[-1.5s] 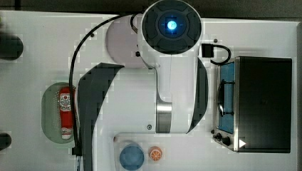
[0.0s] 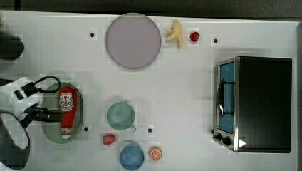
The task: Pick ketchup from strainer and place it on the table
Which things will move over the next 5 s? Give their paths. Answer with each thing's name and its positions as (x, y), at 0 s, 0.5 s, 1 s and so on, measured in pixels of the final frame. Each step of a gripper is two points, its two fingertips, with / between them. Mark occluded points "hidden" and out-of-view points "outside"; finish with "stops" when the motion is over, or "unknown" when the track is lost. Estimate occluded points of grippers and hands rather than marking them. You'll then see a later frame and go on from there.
red ketchup bottle: (67, 112) (67, 112) (67, 112) hidden hidden (66, 109) (54, 108) (53, 94) hidden (178, 77) hidden
robot gripper: (41, 115)/(62, 116) (44, 115)/(63, 117) (54, 114)/(73, 116) (58, 112)/(75, 113) (60, 109)/(75, 110) (58, 108)/(73, 109) (46, 109)/(61, 110) (43, 93)/(62, 94) (111, 74)/(129, 74) (170, 74)/(188, 75) (162, 88)/(178, 89)

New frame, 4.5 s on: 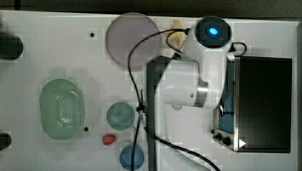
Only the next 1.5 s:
red ketchup bottle: (178, 77) hidden hidden (153, 101)
robot gripper: (170, 73)/(188, 74) (162, 88)/(178, 89) (153, 94)/(168, 94) (145, 99)/(160, 100)

